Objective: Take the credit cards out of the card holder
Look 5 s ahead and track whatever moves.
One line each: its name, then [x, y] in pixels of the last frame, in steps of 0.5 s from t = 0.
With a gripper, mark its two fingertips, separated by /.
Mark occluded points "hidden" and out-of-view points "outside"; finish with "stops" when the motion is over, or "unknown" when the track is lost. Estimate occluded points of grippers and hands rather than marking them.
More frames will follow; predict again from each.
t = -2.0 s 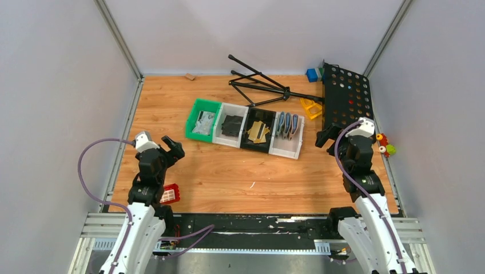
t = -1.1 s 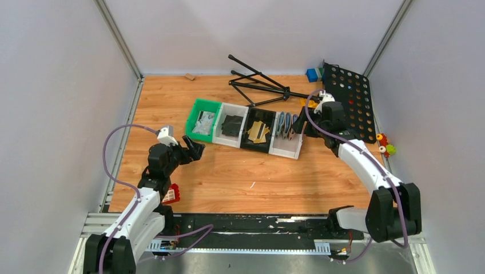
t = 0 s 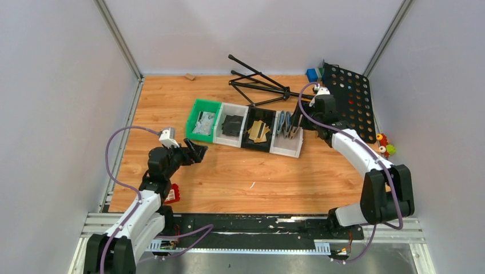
pink card holder: [293, 126] [293, 126] [294, 127] [295, 131] [295, 131] [296, 128] [306, 120] [324, 125] [322, 129] [315, 133] [302, 135]
row of green, white and black bins: [245, 129] [245, 129] [245, 129] [245, 129] [245, 129] [245, 129] [245, 129] [245, 129] [239, 129] [204, 131] [187, 133]
robot's left gripper: [192, 148]/[207, 146] [192, 148]/[207, 146] [192, 148]/[207, 146] [192, 148]/[207, 146] [192, 148]/[207, 146] [193, 149]/[208, 147] [216, 151]/[231, 154] [229, 133]/[248, 138] [236, 130]/[246, 131] [197, 135]/[203, 134] [185, 137]/[190, 134]
robot's right gripper: [292, 119]/[304, 121] [293, 123]/[302, 125] [295, 123]/[296, 123] [290, 118]/[303, 120] [296, 120]/[303, 121] [299, 122]/[299, 123] [312, 111]/[312, 111] [328, 124]/[328, 124] [326, 126]/[326, 126] [319, 130]/[319, 130] [306, 132]/[306, 132]

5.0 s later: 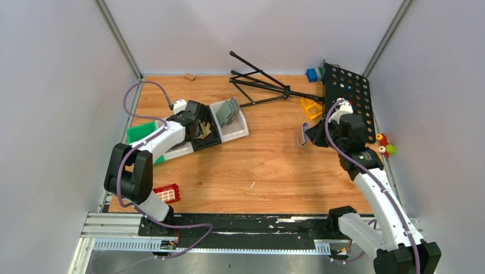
pink card holder: [303, 135] [290, 142] [289, 142] [276, 146] [259, 153] [251, 158] [245, 160] [238, 162] stops
row of green, white and black bins: [189, 132] [169, 141] [170, 133] stops
robot's left gripper: [185, 137]/[191, 134] [171, 145]/[175, 142] [169, 137]/[175, 131] [183, 130]/[201, 121] [229, 138]/[243, 143] [251, 145]/[256, 153] [248, 150]/[248, 150] [240, 153]/[240, 153] stops
robot's right gripper: [307, 131]/[307, 131] [295, 137]/[295, 137] [294, 137]/[294, 137] [281, 140]/[281, 140] [264, 143]/[264, 143] [257, 146]/[257, 146] [259, 143]/[268, 141] [251, 159]/[265, 154] [246, 160]/[259, 155] [241, 161]/[255, 157] [253, 159]/[257, 159]

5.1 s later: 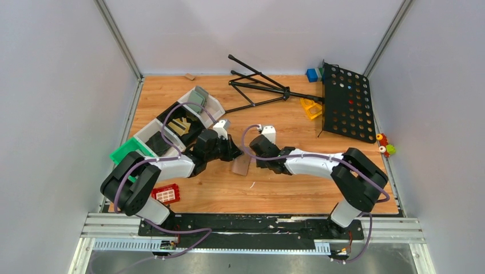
robot's left gripper: [242, 153]/[243, 153] [243, 153]/[243, 153] [243, 153]/[243, 153] [243, 153]/[243, 153] [244, 152]/[244, 152] [234, 153]/[245, 154] [228, 151]/[245, 154] [231, 154]/[247, 158] [232, 156]/[243, 160] [222, 149]/[232, 150] [229, 151]/[236, 152]
robot's right gripper: [260, 160]/[263, 159] [269, 156]/[278, 154] [256, 152]/[271, 147] [252, 159]/[263, 154] [251, 161]/[258, 157] [253, 159]/[253, 159] stops

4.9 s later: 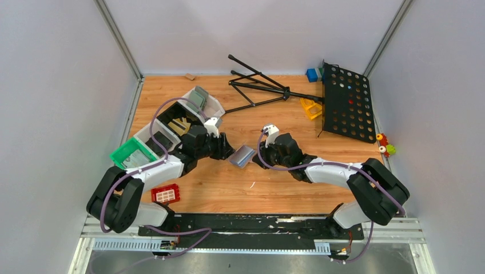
pink card holder: [241, 156] [240, 153] [239, 152] [240, 152] [242, 152] [244, 151] [246, 148] [243, 148] [235, 161] stops
robot's left gripper: [228, 150]/[236, 151] [223, 148]/[228, 149] [218, 153]/[221, 153] [220, 155]/[223, 155] [224, 153]/[234, 153] [235, 156]/[235, 156] [240, 152]/[240, 152] [239, 149]/[239, 149] [227, 166]/[227, 166] [223, 169]/[223, 169] [222, 169]/[223, 169]
robot's right gripper: [253, 159]/[253, 159] [254, 157]/[254, 157] [260, 155]/[260, 155] [263, 156]/[263, 155] [263, 156]/[263, 156] [261, 156]/[262, 156] [261, 151]/[274, 151] [265, 156]/[279, 157] [259, 167]/[271, 167] [250, 166]/[262, 165] [253, 168]/[254, 168]

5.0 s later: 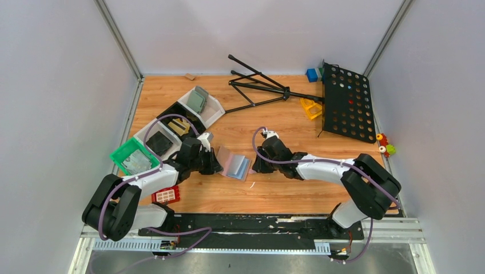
robot's left gripper: [222, 169]/[223, 169] [211, 167]/[224, 168] [208, 157]/[225, 160] [222, 164]/[239, 168] [228, 163]/[245, 167] [232, 165]/[245, 167] [227, 165]/[238, 166] [210, 160]/[222, 160] [229, 160]/[243, 162] [232, 165]/[247, 167] [234, 165]/[248, 167]
robot's right gripper: [253, 168]/[254, 168] [255, 162]/[255, 162] [254, 156]/[254, 156] stops

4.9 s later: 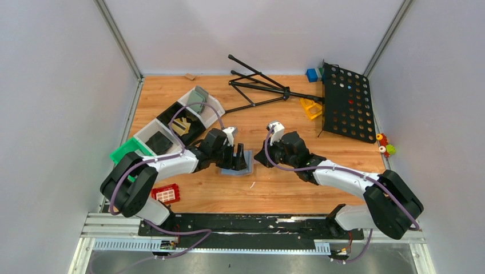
robot's left gripper: [233, 165]/[248, 167] [231, 164]/[245, 166] [210, 162]/[224, 161] [231, 160]/[247, 162] [235, 165]/[249, 166] [235, 163]/[248, 164] [222, 160]/[234, 162] [200, 159]/[215, 159] [207, 156]/[225, 154] [236, 161]/[252, 164] [239, 164]/[254, 168]

